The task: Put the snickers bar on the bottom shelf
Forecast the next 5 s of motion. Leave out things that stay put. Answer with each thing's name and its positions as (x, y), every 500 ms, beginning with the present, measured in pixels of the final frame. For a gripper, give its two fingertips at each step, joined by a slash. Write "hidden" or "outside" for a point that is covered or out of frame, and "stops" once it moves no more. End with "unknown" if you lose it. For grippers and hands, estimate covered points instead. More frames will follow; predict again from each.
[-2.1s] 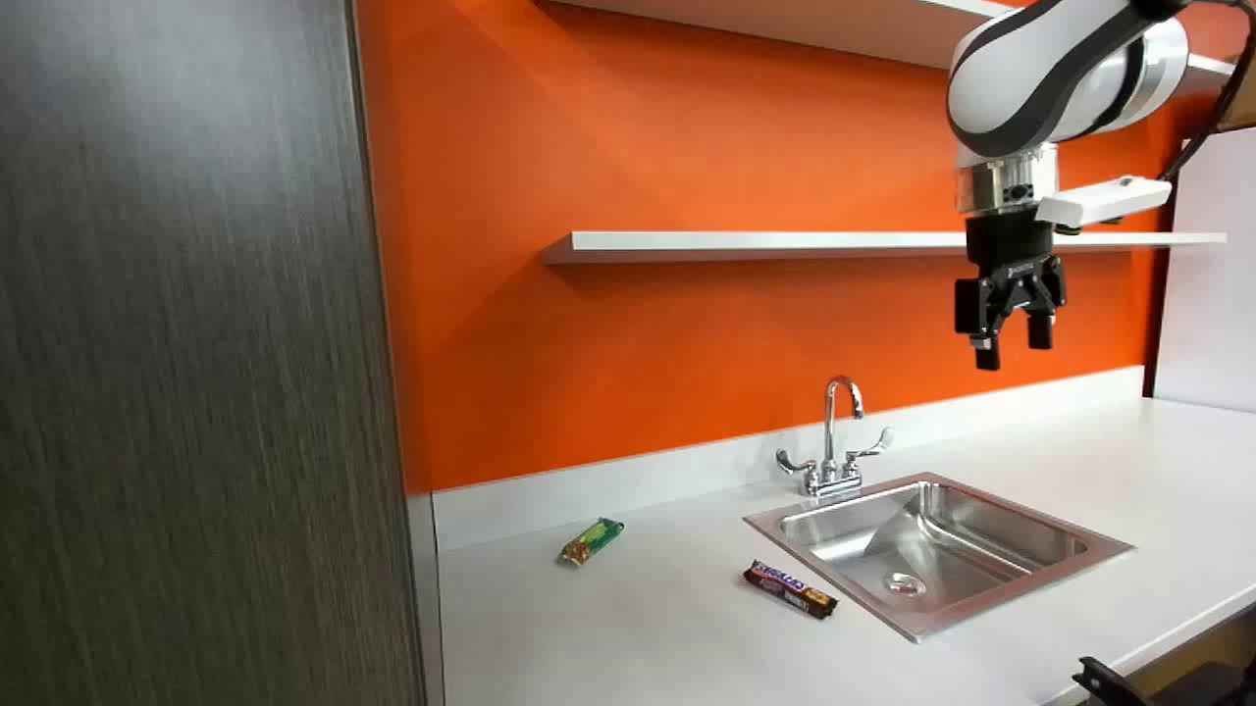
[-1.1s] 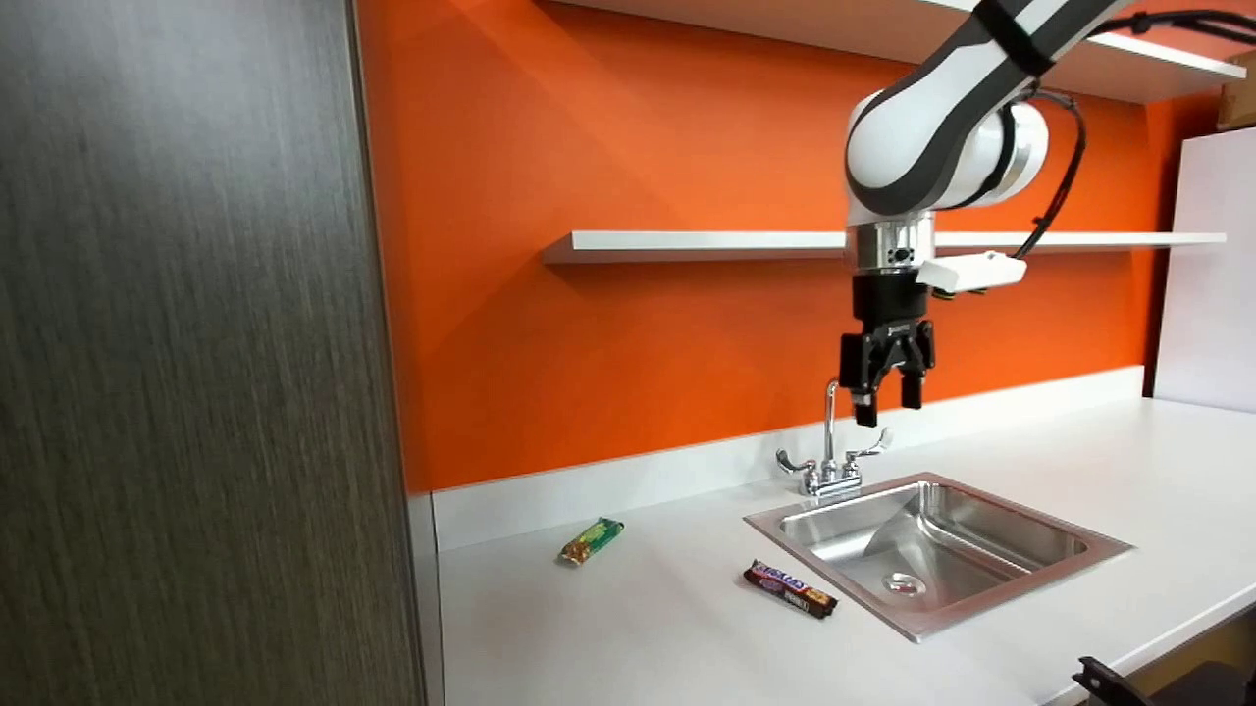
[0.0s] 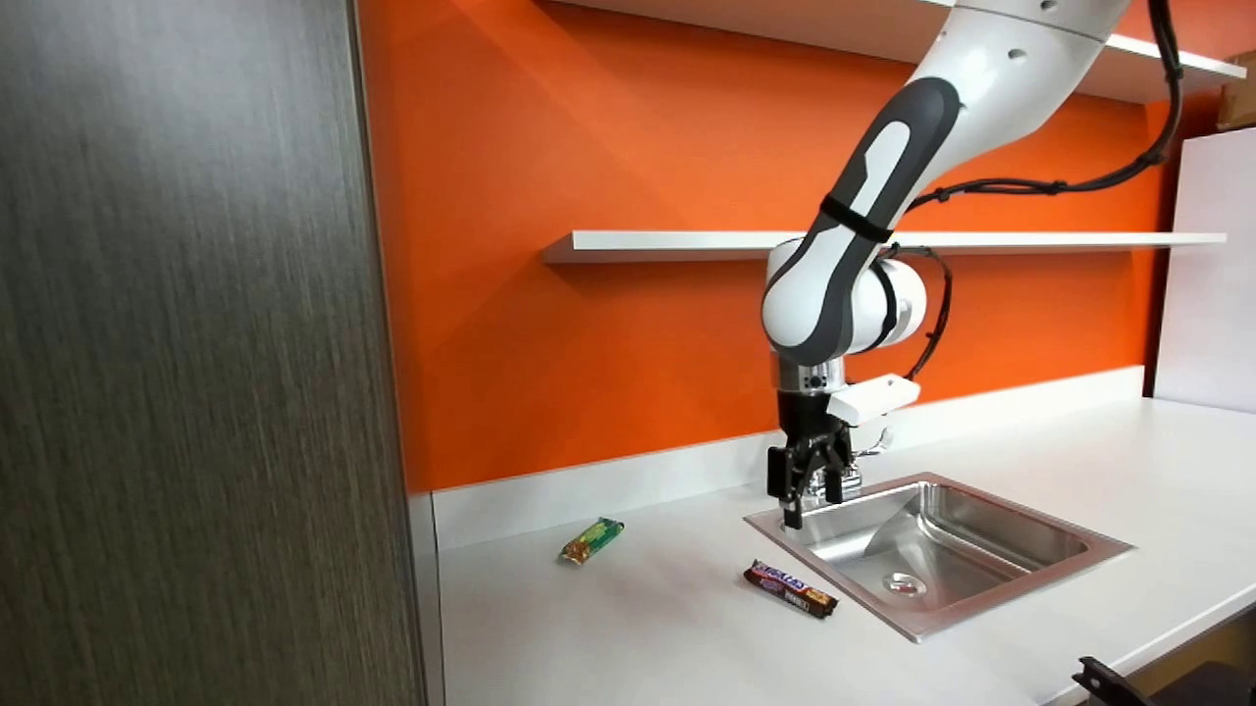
brown Snickers bar: (789, 588) (789, 588) (789, 588) (789, 588) (789, 588) (790, 588) (797, 586) (808, 573) (830, 535) (859, 478) (860, 353)
gripper: (830, 503)/(797, 526) (820, 539)/(785, 562) (814, 555)/(779, 579) (810, 565)/(775, 590) (806, 570)/(771, 594) (802, 580)/(775, 598) (796, 589)/(789, 593) (801, 578)/(795, 581) (832, 554)/(825, 557) (857, 485)/(850, 488) (859, 359)/(851, 361)

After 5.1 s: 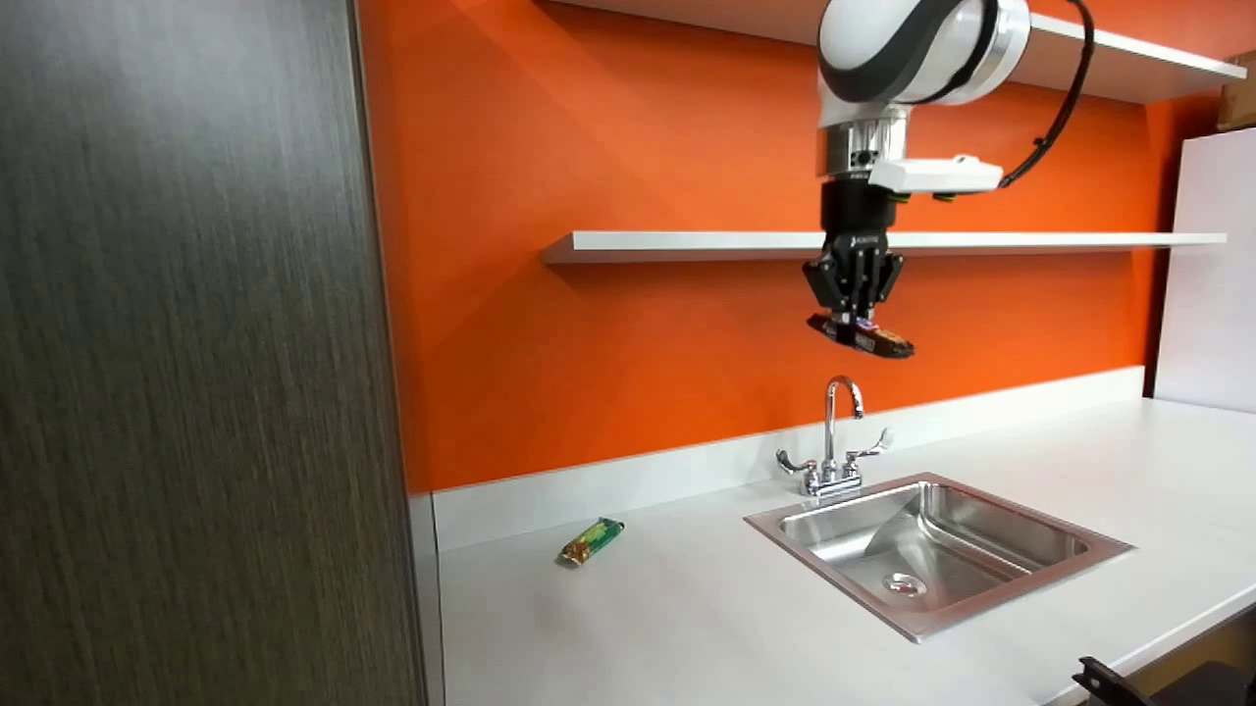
brown Snickers bar: (860, 335) (809, 239) (761, 189) (723, 195) (701, 207) (687, 215) (685, 223) stops
gripper: (856, 342)/(848, 344) (807, 236)/(798, 237) (756, 188)/(747, 190) (721, 200)/(713, 202) (702, 211)/(694, 212) (688, 219)/(680, 220) (697, 223)/(666, 227) (726, 208)/(676, 214) (780, 193)/(726, 202) (826, 224)/(773, 231) (866, 295)/(814, 304)

